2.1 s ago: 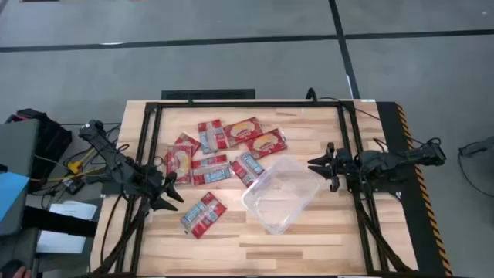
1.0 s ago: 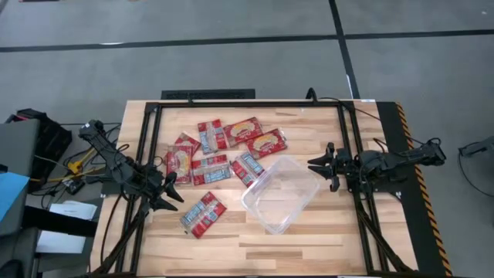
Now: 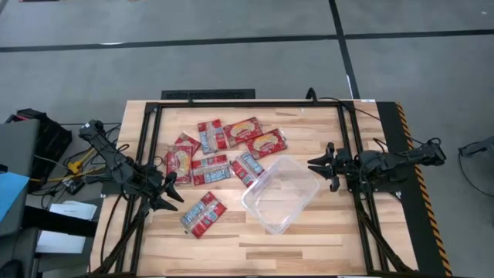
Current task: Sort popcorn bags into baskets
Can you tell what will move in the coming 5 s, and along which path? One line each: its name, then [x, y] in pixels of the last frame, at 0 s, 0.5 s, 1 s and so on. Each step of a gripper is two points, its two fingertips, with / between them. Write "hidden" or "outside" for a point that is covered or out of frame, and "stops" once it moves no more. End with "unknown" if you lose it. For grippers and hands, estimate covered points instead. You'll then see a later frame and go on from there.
robot's left gripper: [183, 202]/[177, 210] [187, 187]/[186, 196] [175, 191]/[169, 200] [184, 160]/[182, 163] [180, 149]/[180, 150] [174, 138]/[173, 137] [157, 113]/[159, 117] [156, 111]/[157, 116] [146, 98]/[148, 104] [158, 118]/[161, 123] [162, 148]/[170, 151]
robot's right gripper: [308, 168]/[307, 162] [308, 168]/[307, 162] [308, 168]/[307, 162] [308, 167]/[308, 162] [309, 165]/[309, 160] [314, 157]/[312, 154] [324, 131]/[323, 130] [333, 124]/[332, 123] [333, 125]/[331, 124] [339, 120]/[342, 113] [334, 121]/[341, 110]

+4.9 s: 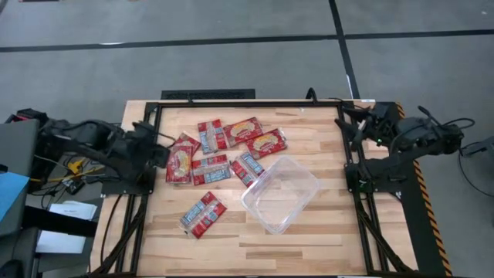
red popcorn bag: [179, 164] [179, 164] [179, 164] [179, 164] [179, 164] [179, 164] [182, 167] [184, 161] [206, 141] [252, 143] [270, 176]
robot's left gripper: [163, 147]/[170, 151] [165, 162]/[176, 165] [169, 169]/[182, 172] [188, 151]/[199, 156] [166, 150]/[179, 157] [167, 164]/[180, 169] [174, 172]/[180, 173] [182, 166]/[182, 166] [206, 144]/[206, 144] [247, 145]/[247, 146] [268, 177]/[268, 177]

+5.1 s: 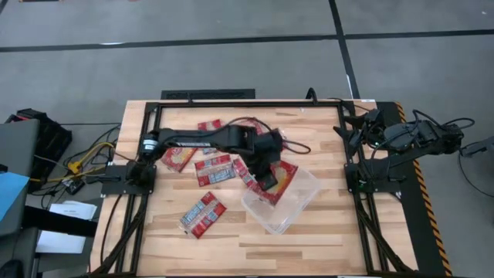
red popcorn bag: [274, 182] [279, 194] [281, 196] [278, 194] stops
red popcorn bag: [181, 152] [181, 152] [181, 152] [181, 152] [181, 152] [181, 152] [181, 152] [181, 153] [181, 152] [197, 143] [216, 133]
robot's left gripper: [269, 181]/[269, 182] [272, 193]/[273, 194] [273, 194]/[274, 196] [275, 189]/[279, 197] [226, 129]/[231, 139] [186, 126]/[193, 132] [174, 137]/[186, 145] [174, 150]/[184, 156] [180, 151]/[181, 151] [187, 141]/[187, 141] [212, 127]/[212, 127]

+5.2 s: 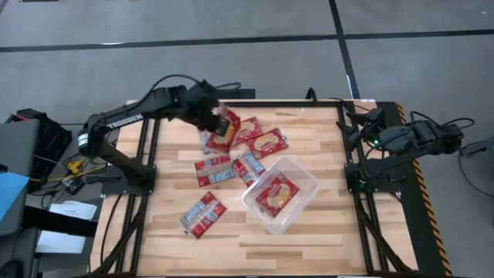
red popcorn bag: [223, 129] [249, 156] [276, 190] [278, 191] [280, 193] stops
robot's left gripper: [221, 127]/[221, 127] [249, 152]/[249, 152] [273, 181]/[273, 181] [278, 182]/[279, 182] [278, 186]/[279, 187] [274, 181]/[279, 186] [224, 151]/[229, 158] [207, 150]/[214, 164] [208, 165]/[214, 178] [203, 171]/[205, 175] [205, 173]/[205, 173]

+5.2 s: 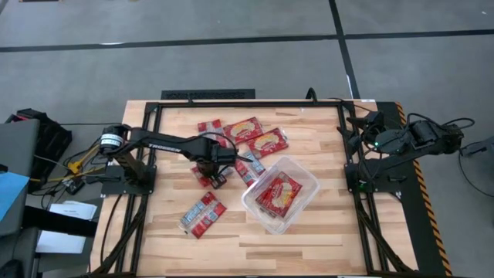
red and blue popcorn bag: [212, 169] [213, 172] [214, 175] [215, 177] [215, 176] [218, 175] [227, 178] [232, 180] stops
robot's left gripper: [210, 172]/[210, 172] [219, 169]/[220, 170] [208, 164]/[216, 174] [216, 167]/[225, 178] [215, 175]/[217, 177] [216, 174]/[217, 174] [225, 170]/[225, 170] [231, 163]/[231, 163] [227, 156]/[234, 166] [229, 166]/[235, 176] [229, 179]/[230, 181]

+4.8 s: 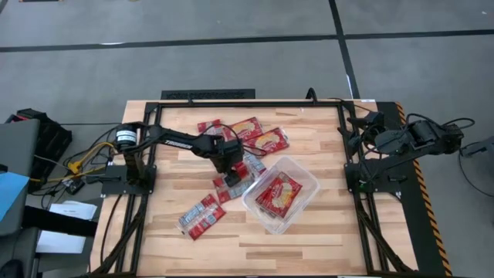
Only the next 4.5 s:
red and blue popcorn bag: [234, 183] [233, 184] [239, 174] [255, 164] [276, 179] [279, 187] [279, 191] stops
robot's left gripper: [227, 175]/[231, 183] [230, 179]/[230, 179] [225, 163]/[225, 163] [248, 155]/[248, 155] [274, 172]/[274, 172] [275, 181]/[275, 181] [275, 178]/[276, 179] [272, 176]/[278, 179] [244, 144]/[251, 152] [208, 117]/[217, 124]

